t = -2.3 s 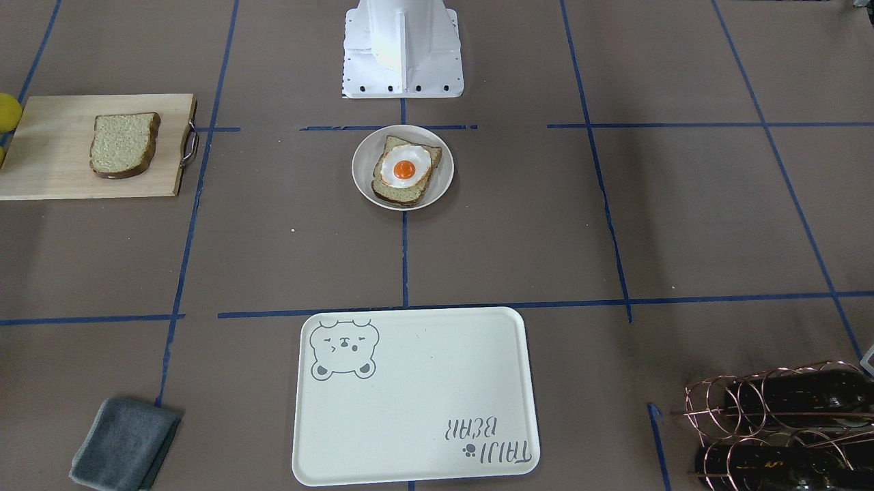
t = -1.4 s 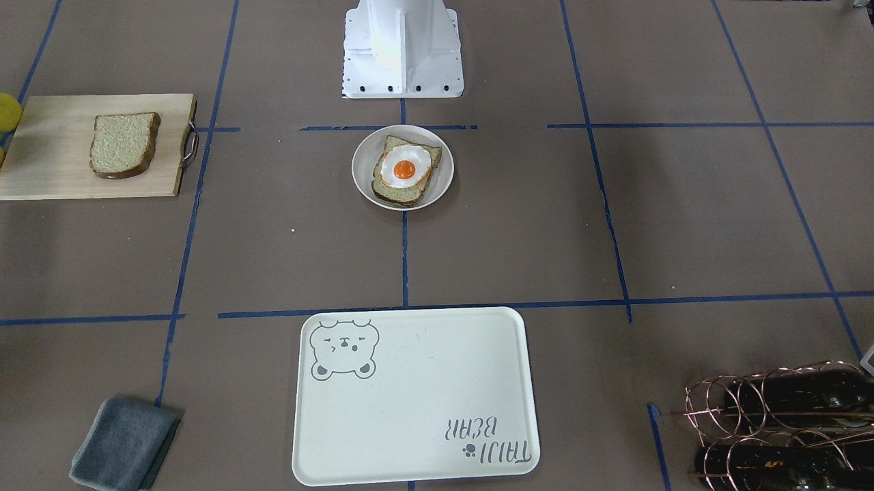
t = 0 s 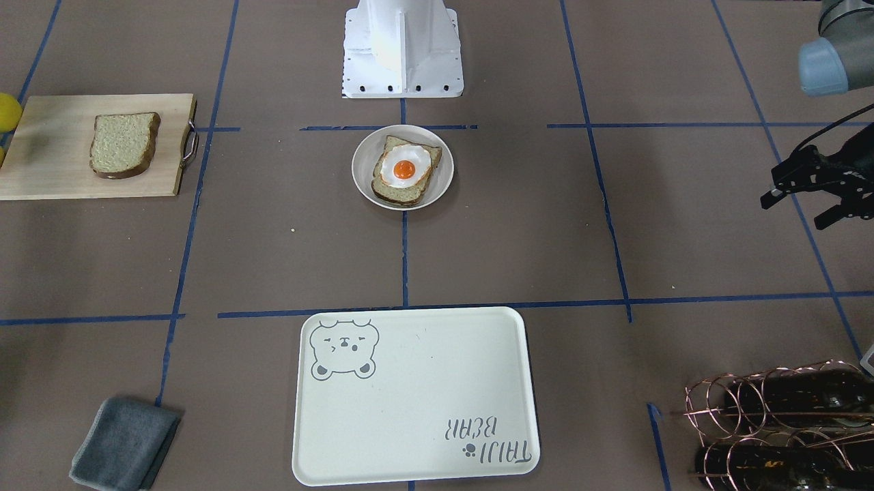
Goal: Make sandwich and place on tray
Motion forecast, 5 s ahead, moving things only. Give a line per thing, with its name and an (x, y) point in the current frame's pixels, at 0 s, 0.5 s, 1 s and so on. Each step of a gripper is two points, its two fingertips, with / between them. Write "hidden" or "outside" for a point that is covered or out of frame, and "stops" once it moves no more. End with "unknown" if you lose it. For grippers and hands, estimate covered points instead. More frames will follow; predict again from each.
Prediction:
slice of bread: (124, 145) (124, 145) (124, 145) (124, 145) (124, 145) (124, 144) (122, 143) (120, 142) (126, 141) (137, 139) (149, 137)
robot's left gripper: (809, 223)/(761, 204) (741, 212)/(694, 201) (667, 205)/(624, 197) (623, 203)/(580, 197) (590, 203)/(547, 198) (579, 200)/(536, 195) stops
robot's right gripper: outside (3, 176)/outside (47, 156)/(1, 163) (86, 146)/(41, 152) (101, 141)/(62, 148) (108, 141)/(82, 145) (104, 142)/(87, 144) (101, 144)/(87, 146) (96, 144)/(94, 145) (103, 139)/(100, 140) (117, 134)/(115, 135)

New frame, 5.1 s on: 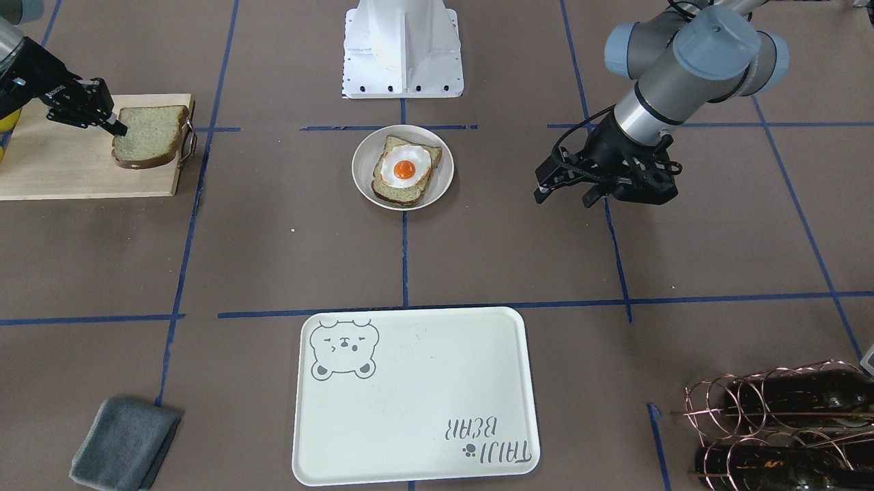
slice of bread: (150, 136) (221, 146) (291, 155) (343, 157) (390, 157) (406, 160) (405, 164) stops
robot's left gripper: (582, 203)/(539, 199) (577, 202)/(534, 199) (556, 193)/(515, 190) (552, 191)/(511, 189) (551, 191)/(510, 189) (550, 192)/(509, 189) (538, 193)/(497, 190) (496, 185)/(462, 180) (469, 172)/(444, 168) (456, 171)/(443, 169) (451, 170)/(445, 169)
robot's right gripper: (121, 134)/(119, 135) (187, 147)/(186, 148) (282, 155)/(279, 156) (370, 143)/(367, 144) (381, 148)/(379, 148) (385, 158)/(382, 159) (392, 159)/(374, 163) (391, 152)/(349, 160) (371, 154)/(327, 161) (365, 155)/(322, 162) (363, 157)/(320, 164)

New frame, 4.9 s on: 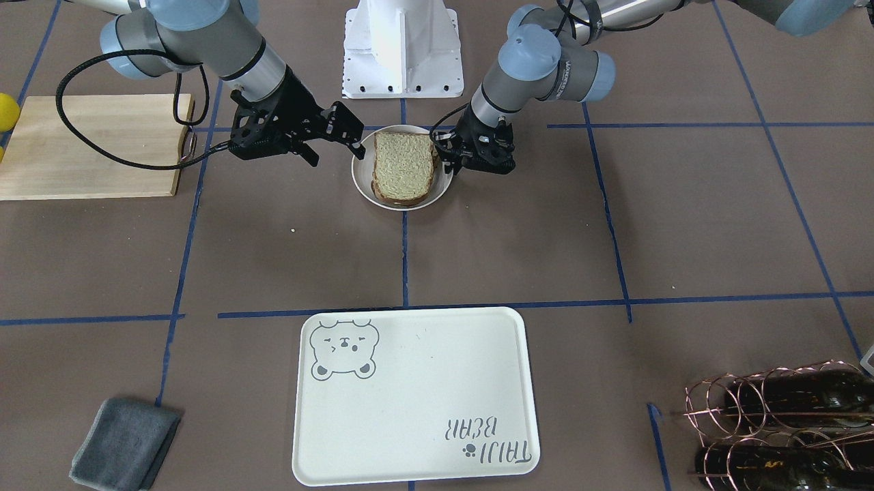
slice of bread: (404, 168) (403, 168) (403, 169) (401, 171) (398, 176) (400, 213) (407, 285) (419, 362) (438, 400) stops
white round plate: (403, 168) (402, 168) (401, 169) (398, 171) (394, 174) (394, 211) (399, 282) (411, 360) (432, 402) stops
bread slice with fried egg: (406, 170) (405, 170) (404, 171) (402, 174) (398, 178) (398, 216) (405, 287) (416, 363) (436, 401) stops
robot's left gripper: (453, 170)/(445, 169) (451, 171)/(445, 170) (451, 171)/(445, 170) (447, 167)/(445, 167) (445, 165)/(443, 165) (443, 187)/(442, 187) (452, 248)/(450, 248) (453, 317)/(452, 318) (463, 348)/(462, 349) (461, 346)/(457, 352) (470, 318)/(456, 331)
robot's right gripper: (364, 157)/(320, 164) (363, 156)/(320, 163) (360, 156)/(317, 163) (324, 165)/(281, 169) (294, 165)/(247, 168) (257, 166)/(205, 169) (190, 168)/(134, 175) (176, 169)/(120, 176) stops

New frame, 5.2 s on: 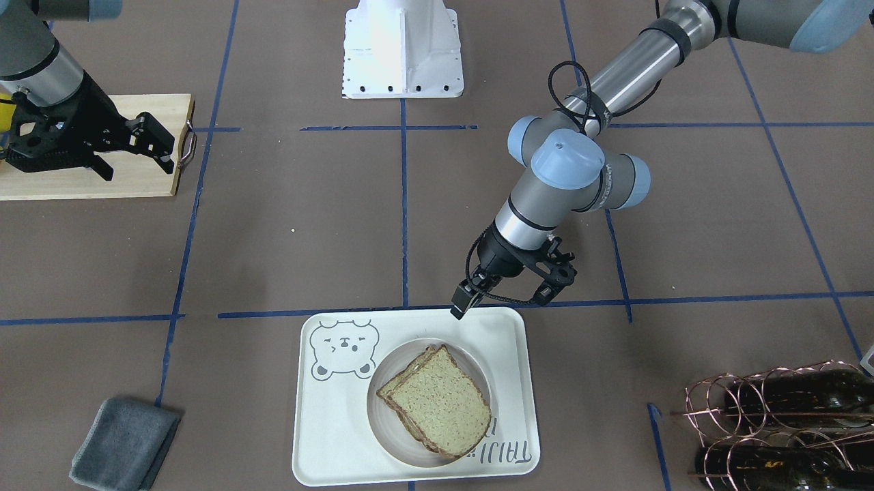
robot's left gripper: (473, 303)/(459, 316) (509, 246)/(487, 257) (613, 218)/(565, 227) (745, 216)/(687, 219) outside/(826, 192) outside outside outside outside stops
robot's right gripper: (171, 170)/(114, 177) (132, 176)/(72, 181) (19, 183)/outside outside outside outside outside outside outside stops

